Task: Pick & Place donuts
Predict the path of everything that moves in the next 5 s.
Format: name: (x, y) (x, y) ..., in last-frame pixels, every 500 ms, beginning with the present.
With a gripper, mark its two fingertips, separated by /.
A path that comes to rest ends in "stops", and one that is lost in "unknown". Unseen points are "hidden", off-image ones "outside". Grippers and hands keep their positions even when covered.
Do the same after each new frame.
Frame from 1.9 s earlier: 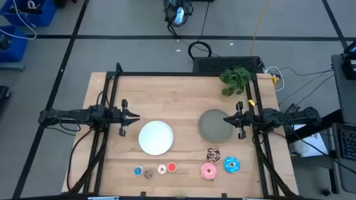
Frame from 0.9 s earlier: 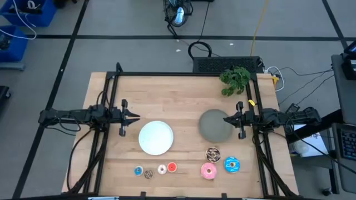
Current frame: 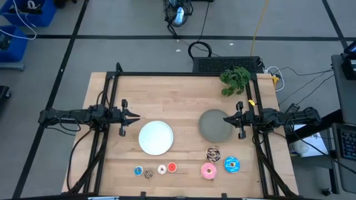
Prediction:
robot's left gripper: (141, 117)/(141, 119) (141, 117)/(141, 119) (141, 117)/(141, 119) (141, 117)/(141, 119) (141, 117)/(141, 119) (141, 117)/(141, 119) (141, 117)/(141, 119) (141, 117)/(141, 119) (139, 114)/(139, 116) (140, 115)/(140, 118) (139, 106)/(140, 108)

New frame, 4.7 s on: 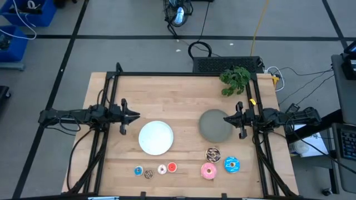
large blue donut: (232, 164) (232, 164) (232, 164) (232, 164) (232, 164) (232, 164) (232, 164) (232, 164) (232, 164) (233, 160) (231, 149)
robot's left gripper: (141, 113)/(141, 115) (139, 106)/(140, 108) (136, 102)/(137, 104) (132, 99)/(133, 101) stops
robot's right gripper: (224, 119)/(224, 119) (228, 109)/(228, 109) (229, 120)/(229, 120) (234, 137)/(234, 137) (232, 153)/(233, 146) (232, 163)/(232, 155) (231, 167)/(231, 159) (232, 164)/(232, 156) (232, 163)/(233, 156) (233, 157)/(233, 157) (230, 146)/(230, 145)

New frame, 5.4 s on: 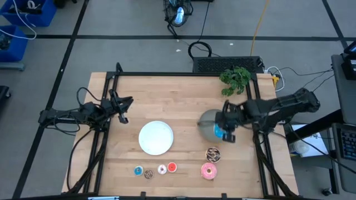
large blue donut: (221, 131) (221, 126) (221, 121) (219, 117) (214, 111) (214, 113) (215, 116) stops
robot's right gripper: (222, 126)/(222, 125) (221, 118)/(221, 117) (222, 120)/(222, 119) (221, 113)/(221, 113) (212, 108)/(213, 107) (215, 111)/(215, 110) (216, 116)/(216, 115) (216, 114)/(216, 113) (216, 113)/(218, 108) (214, 112)/(216, 106) (211, 118)/(212, 115)

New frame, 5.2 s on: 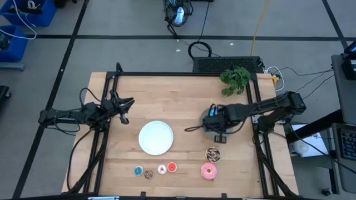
large chocolate striped donut: (213, 155) (213, 155) (213, 155) (213, 155) (213, 155) (213, 155) (213, 155) (213, 155) (213, 155) (211, 152) (207, 145)
robot's right gripper: (217, 125)/(217, 124) (216, 138)/(216, 138) (216, 147)/(216, 147) (212, 150)/(212, 145) (211, 157)/(210, 145) (212, 155)/(211, 145) (209, 155)/(207, 145) (210, 155)/(208, 146) (211, 155)/(209, 147) (208, 149)/(208, 149) (202, 142)/(202, 142)

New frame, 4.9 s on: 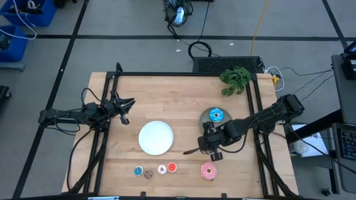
large chocolate striped donut: (207, 147) (205, 138) (206, 135) (205, 129) (206, 125) stops
robot's right gripper: (204, 144)/(203, 143) (203, 134)/(203, 133) (204, 132)/(204, 132) (203, 125)/(203, 124) (204, 122)/(204, 122) (205, 120)/(205, 119) (205, 122)/(205, 115) (204, 122)/(204, 114) (206, 122)/(205, 112) (207, 122)/(207, 112) (209, 121)/(210, 111)

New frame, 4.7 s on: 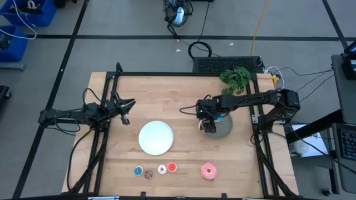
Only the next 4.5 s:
robot's right gripper: (204, 124)/(205, 114) (206, 122)/(207, 112) (210, 121)/(210, 111) (209, 140)/(209, 139) (209, 163)/(209, 163) (204, 167)/(204, 167) (206, 168)/(206, 168) (207, 172)/(206, 164) (208, 170)/(206, 159) (208, 168)/(207, 162)

